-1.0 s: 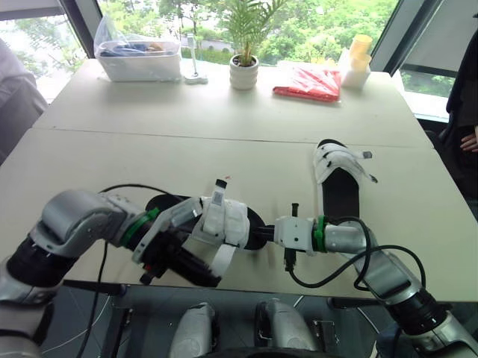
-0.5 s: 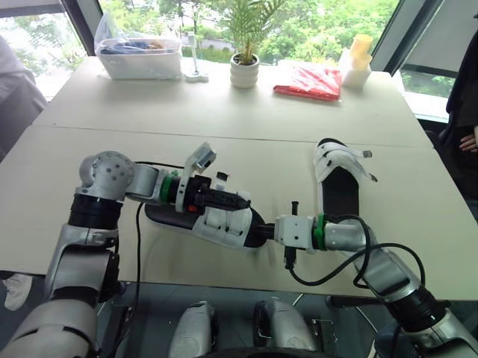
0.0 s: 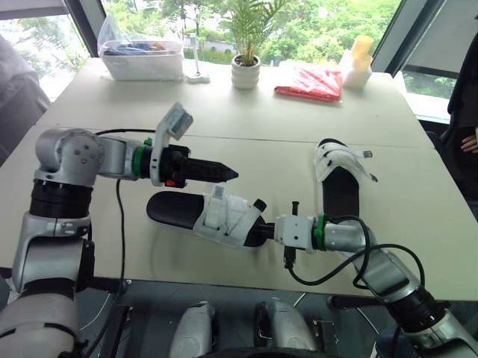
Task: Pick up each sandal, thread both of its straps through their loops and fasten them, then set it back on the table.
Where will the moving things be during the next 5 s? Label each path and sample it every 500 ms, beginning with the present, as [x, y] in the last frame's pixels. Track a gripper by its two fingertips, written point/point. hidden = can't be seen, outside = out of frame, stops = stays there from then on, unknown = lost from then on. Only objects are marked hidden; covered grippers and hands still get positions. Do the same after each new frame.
white sandal with black footbed: [208, 220] [208, 220] [208, 220] [208, 219] [208, 219] [208, 219] [208, 219] [208, 219] [215, 217] [222, 209] [230, 197]
left gripper: [238, 175]/[237, 177] [250, 184]/[244, 211] [263, 205]/[263, 216] [267, 187]/[263, 191] [258, 171]/[259, 181] [250, 155]/[256, 170] [254, 144]/[258, 166] [242, 190]/[240, 194] [213, 167]/[209, 185] [215, 165]/[210, 184] [237, 176]/[233, 188]
right gripper: [252, 229]/[254, 234] [252, 229]/[254, 234] [252, 229]/[254, 234] [252, 229]/[254, 234] [251, 228]/[254, 234] [251, 228]/[253, 233] [251, 227]/[253, 233] [252, 227]/[254, 233] [281, 227]/[277, 254] [302, 220]/[294, 257] [318, 208]/[307, 249]

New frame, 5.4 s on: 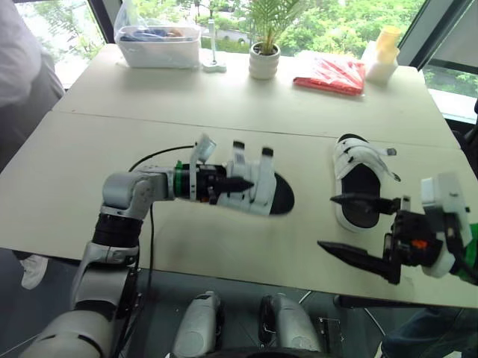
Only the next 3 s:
white sandal with black footbed: [237, 187] [214, 157] [211, 157] [212, 159] [210, 157] [203, 151] [200, 154]
left gripper: [254, 184]/[250, 192] [237, 147]/[235, 154] [236, 149]/[233, 155] [239, 152]/[235, 157] [236, 138]/[234, 144] [211, 119]/[211, 130] [208, 114]/[207, 131]
right gripper: [330, 198]/[317, 242] [353, 176]/[329, 205] [366, 175]/[338, 200] [374, 176]/[344, 200] [370, 174]/[341, 198] [365, 166]/[337, 193] [359, 170]/[332, 197]

